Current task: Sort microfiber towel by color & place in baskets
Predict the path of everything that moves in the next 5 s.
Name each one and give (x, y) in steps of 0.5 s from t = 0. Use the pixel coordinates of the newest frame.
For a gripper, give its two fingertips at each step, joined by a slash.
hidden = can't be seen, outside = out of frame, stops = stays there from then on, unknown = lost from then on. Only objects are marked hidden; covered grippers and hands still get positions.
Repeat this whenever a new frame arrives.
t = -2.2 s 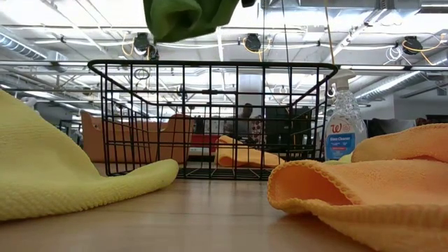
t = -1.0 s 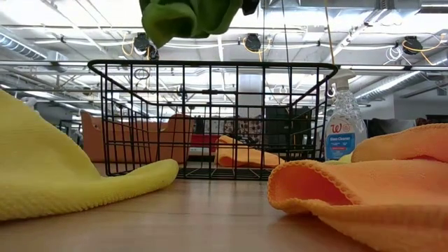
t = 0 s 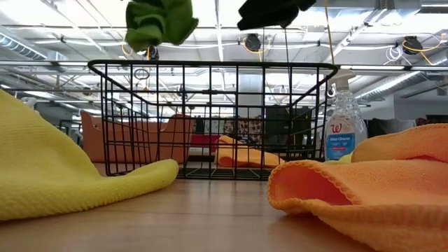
green towel: (161, 22) (150, 37) (142, 50) (138, 68) (134, 86) (130, 109) (128, 125) (129, 122) (128, 126) (126, 132) (126, 134)
robot's left gripper: (161, 12)/(161, 11) (151, 34)/(151, 33) (144, 44)/(145, 44) (137, 55)/(138, 55) (129, 78)/(130, 78) (132, 103)/(134, 104) (129, 118)/(136, 122) (125, 106)/(135, 110) (125, 104)/(137, 109) (132, 117)/(136, 119) (130, 131)/(131, 132)
robot's right gripper: (241, 17)/(239, 29) (280, 40)/(273, 47) (334, 38)/(321, 42) (335, 49)/(325, 52) (334, 50)/(324, 53) (332, 49)/(323, 51) stops

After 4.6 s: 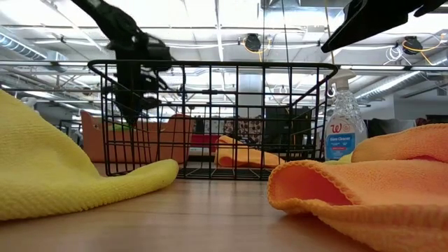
orange towel: (245, 155) (245, 155) (245, 155) (245, 155) (245, 155) (245, 155) (245, 155) (245, 155) (245, 155) (246, 155) (264, 154)
robot's left gripper: (131, 123)/(133, 124) (132, 124)/(134, 125) (150, 89)/(152, 89) (156, 65)/(158, 64) (162, 59)/(164, 59) (161, 47)/(163, 46) (163, 45)/(164, 44) stops
robot's right gripper: (329, 47)/(322, 51) (330, 49)/(323, 52) (330, 59)/(325, 56) (346, 79)/(344, 74) (299, 76)/(301, 74) (293, 85)/(294, 87) (306, 115)/(304, 113) (297, 132)/(298, 129) (279, 151)/(280, 148) (272, 170)/(274, 167) (300, 170)/(300, 170)

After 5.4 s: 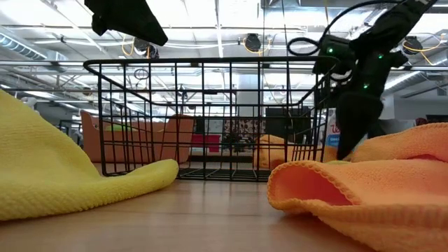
orange towel: (294, 154) (298, 154) (298, 154) (292, 154) (290, 148) (303, 102) (321, 48) (333, 11) (335, 8) (336, 7) (328, 6)
black wire basket: (212, 118) (212, 118) (212, 118) (212, 118) (212, 118) (212, 118) (212, 118) (212, 118) (213, 119) (220, 121) (222, 122)
robot's left gripper: (165, 43)/(166, 42) (165, 43)/(166, 42) (165, 43)/(166, 42) (165, 43)/(166, 42) (165, 43)/(166, 42) (165, 44)/(166, 42) (171, 46)/(172, 44) (173, 27)/(172, 22) (188, 72)/(189, 70) (200, 73)/(206, 69) (205, 33)/(210, 20)
robot's right gripper: (337, 158)/(337, 159) (315, 134)/(315, 133) (294, 154)/(295, 148) (293, 180)/(295, 175) (288, 168)/(288, 168) (292, 96)/(293, 96) (315, 18)/(315, 18) outside outside outside outside

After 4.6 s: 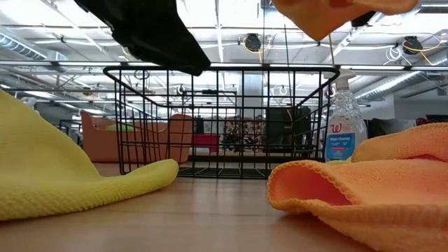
orange towel: (336, 7) (325, 6) (314, 5) (302, 4) (290, 4) (296, 5) (273, 25) (242, 49) (213, 83) (192, 118) (182, 125)
robot's left gripper: (200, 72)/(207, 67) (213, 13)/outside outside outside outside outside outside outside (220, 60)/(221, 59) (201, 95)/(203, 93) (193, 101)/(199, 96)
robot's right gripper: outside outside outside outside outside outside outside outside/(288, 16) outside/(292, 16) outside/(297, 21) outside/(297, 23)

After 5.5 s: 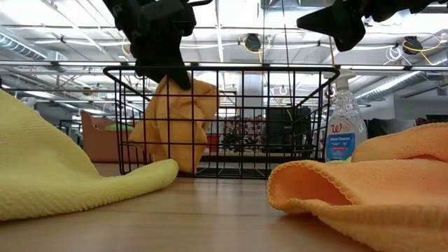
orange towel: (177, 125) (176, 114) (183, 139) (198, 149) stops
orange towel: (378, 189) (378, 189) (378, 189) (378, 189) (378, 189) (378, 189) (376, 189) (372, 189) (361, 136) (348, 69) (336, 2)
robot's left gripper: (182, 95)/(187, 89) (184, 75)/(188, 68) (181, 78)/(184, 71) (187, 71)/(191, 62) (188, 7)/outside (186, 3)/outside outside outside outside (195, 1)/outside outside
robot's right gripper: outside/(297, 24) outside/(297, 24) outside/(297, 24) outside/(300, 20) outside outside outside/(442, 140) outside outside outside outside

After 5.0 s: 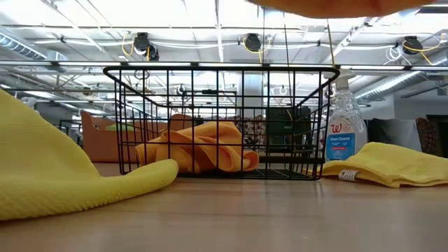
orange towel: (336, 2) (279, 20) (261, 26) (238, 60) (234, 101) (237, 118) (231, 127) (231, 132) stops
robot's right gripper: outside outside outside (244, 37)/(244, 37) (238, 81)/(240, 81) (259, 53)/(261, 62) (256, 54)/(257, 59) (247, 124)/(247, 124) (251, 81)/(251, 81) (337, 30)/(337, 30) outside

